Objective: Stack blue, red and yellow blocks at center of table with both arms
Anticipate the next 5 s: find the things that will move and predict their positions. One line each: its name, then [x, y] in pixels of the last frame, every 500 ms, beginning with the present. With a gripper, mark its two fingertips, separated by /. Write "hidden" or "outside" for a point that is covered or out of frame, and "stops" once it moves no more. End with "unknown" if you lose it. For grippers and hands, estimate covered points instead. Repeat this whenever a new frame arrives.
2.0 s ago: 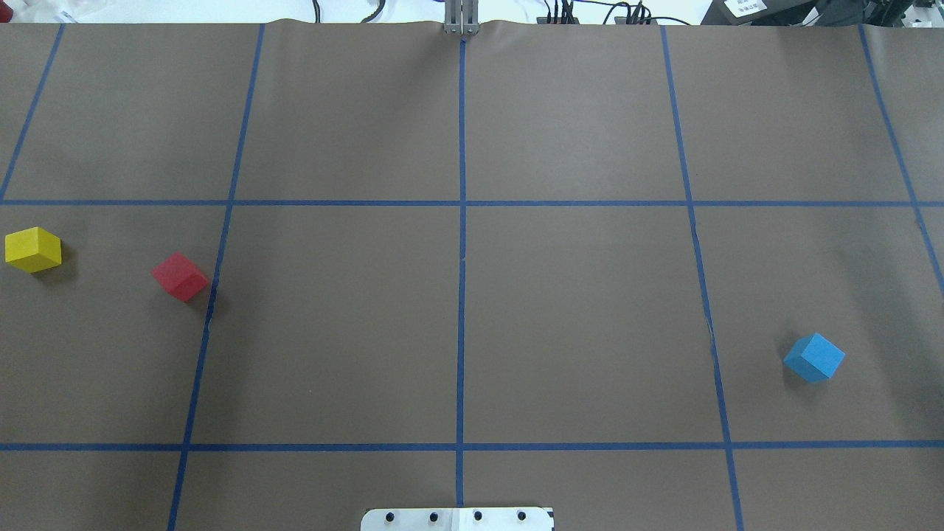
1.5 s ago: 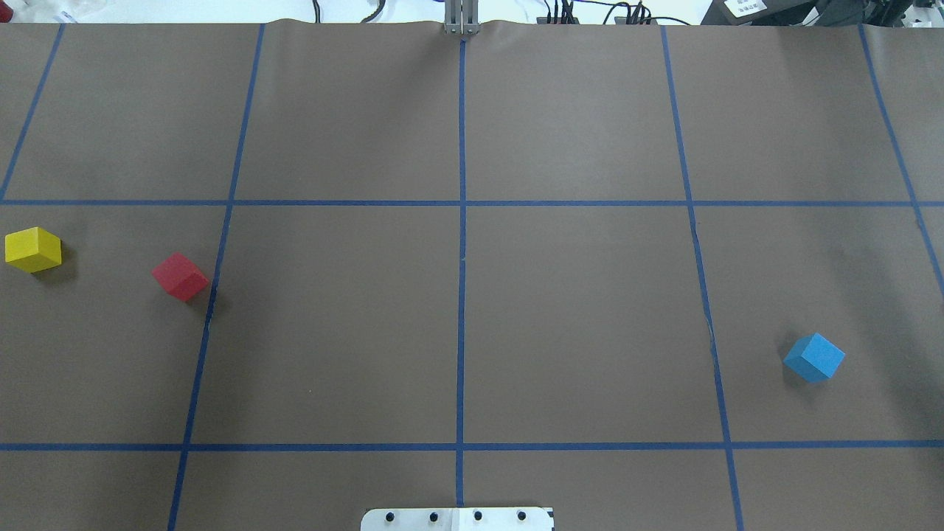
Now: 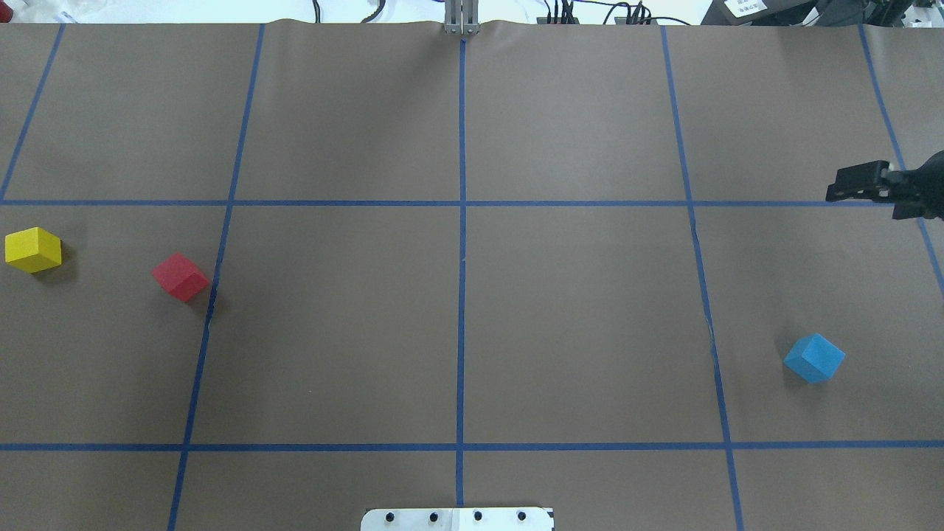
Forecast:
blue block: [814, 358] [814, 358] [814, 358] [814, 358] [814, 358] [794, 349] [715, 321] [592, 292] [503, 267] hidden hidden
robot's right gripper: [825, 199]/[887, 214] [798, 279]/[859, 305] [793, 314]/[850, 342] [795, 328]/[852, 356] [797, 341]/[853, 370] [779, 336]/[812, 351] [697, 313]/[731, 317] [573, 289]/[606, 286] [476, 268]/[509, 265] [446, 243]/[477, 241] [449, 237]/[479, 235]

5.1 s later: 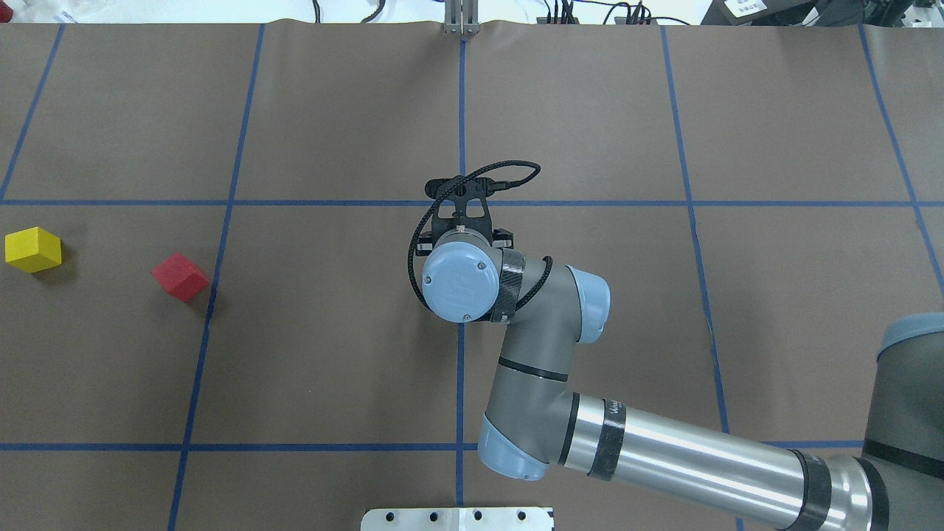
red block: [181, 277] [181, 277] [181, 277] [181, 277] [181, 277] [181, 277] [181, 277] [181, 277] [181, 277] [184, 279] [205, 269]
robot's left gripper: outside outside outside outside outside [18, 195]/[62, 225] [92, 228]/[130, 261] [156, 253]/[194, 284] [168, 256]/[206, 286] [170, 262]/[204, 289] [189, 262]/[211, 279]
robot's right gripper: [449, 237]/[480, 236] [449, 240]/[480, 239] [431, 240]/[484, 239] [451, 181]/[507, 183] [607, 81]/[665, 80] [827, 65]/[885, 49] outside outside stops

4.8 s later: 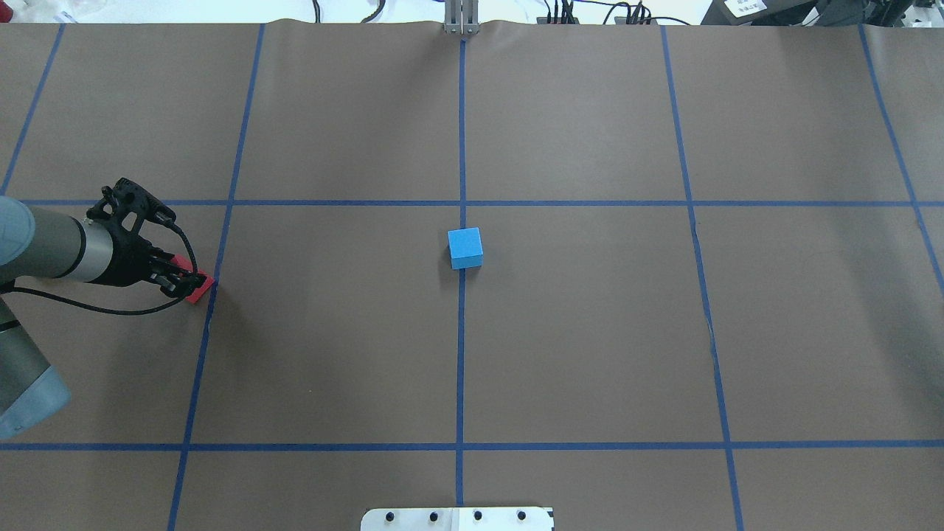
red block: [187, 280] [232, 251] [356, 223] [454, 227] [470, 232] [468, 238] stops
robot's left gripper: [182, 265]/[205, 284] [220, 241]/[245, 255] [338, 208]/[373, 210] [436, 219]/[470, 213] [453, 226]/[485, 220] [451, 234]/[483, 229] [451, 234]/[483, 229] [448, 233]/[480, 228] [441, 231]/[483, 225] [416, 225]/[473, 224] [232, 200]/[286, 222]

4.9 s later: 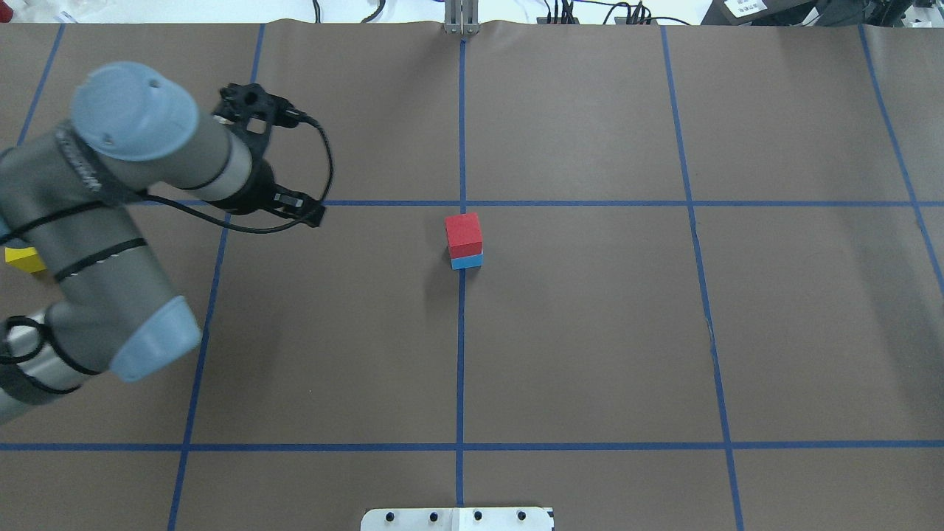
yellow block: [32, 249] [32, 249] [32, 249] [32, 249] [32, 249] [33, 250] [34, 251] [52, 235] [103, 198] [205, 191] [316, 196]
robot's left gripper: [263, 205]/[318, 223] [63, 201]/[99, 236] outside/[14, 271] outside/[15, 273] [12, 222]/[27, 262] [14, 229]/[29, 268] [26, 238]/[40, 276] [50, 235]/[60, 256] [85, 200]/[104, 211] [187, 181]/[213, 184] [317, 201]/[350, 202]

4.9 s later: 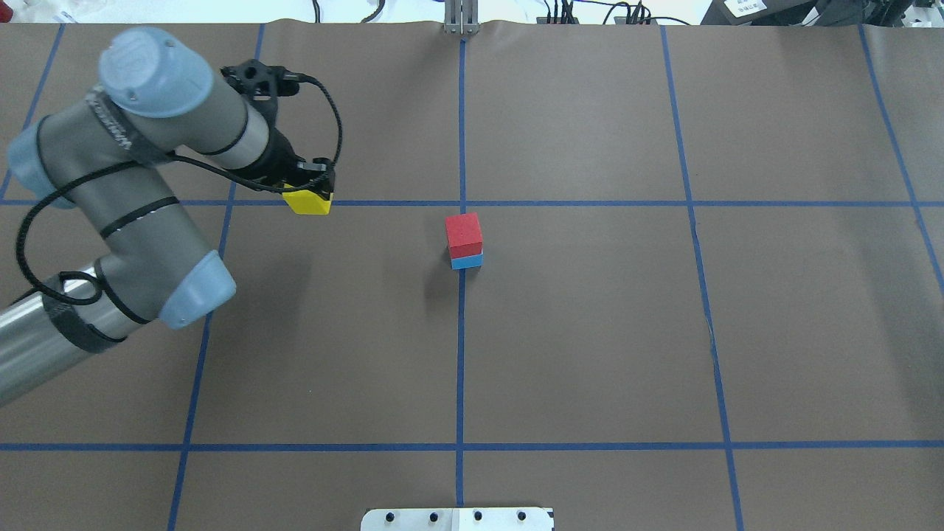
yellow block: [308, 195] [367, 206] [427, 218] [467, 226] stops
robot's left gripper: [299, 197]/[331, 198] [397, 222]/[433, 220] [447, 231]/[483, 227] [449, 229]/[484, 225] [449, 228]/[483, 225] [447, 229]/[481, 226] [443, 228]/[485, 224] [433, 213]/[492, 210] [279, 156]/[346, 171] outside/[9, 134] outside

